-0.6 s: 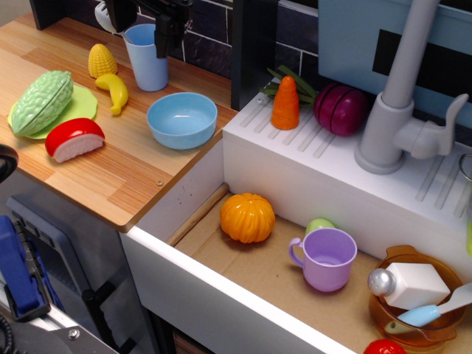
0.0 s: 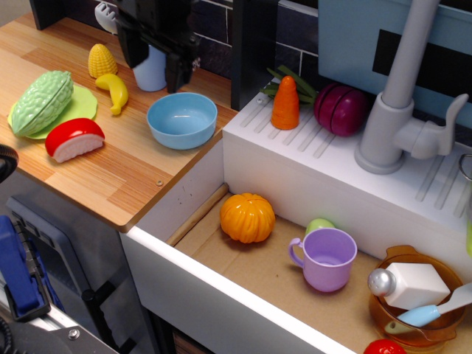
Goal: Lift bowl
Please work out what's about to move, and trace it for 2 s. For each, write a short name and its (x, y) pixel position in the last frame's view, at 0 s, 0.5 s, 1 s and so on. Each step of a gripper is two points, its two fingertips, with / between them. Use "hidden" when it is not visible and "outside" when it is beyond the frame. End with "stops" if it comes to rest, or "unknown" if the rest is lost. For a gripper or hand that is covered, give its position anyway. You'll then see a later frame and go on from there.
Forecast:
light blue bowl: (182, 120) (183, 120) (184, 122) (185, 110) (181, 73)
black robot gripper: (135, 66)/(173, 92) (140, 96)/(169, 116) (156, 117)/(165, 123) (154, 103)/(161, 109) (149, 66)/(156, 72)

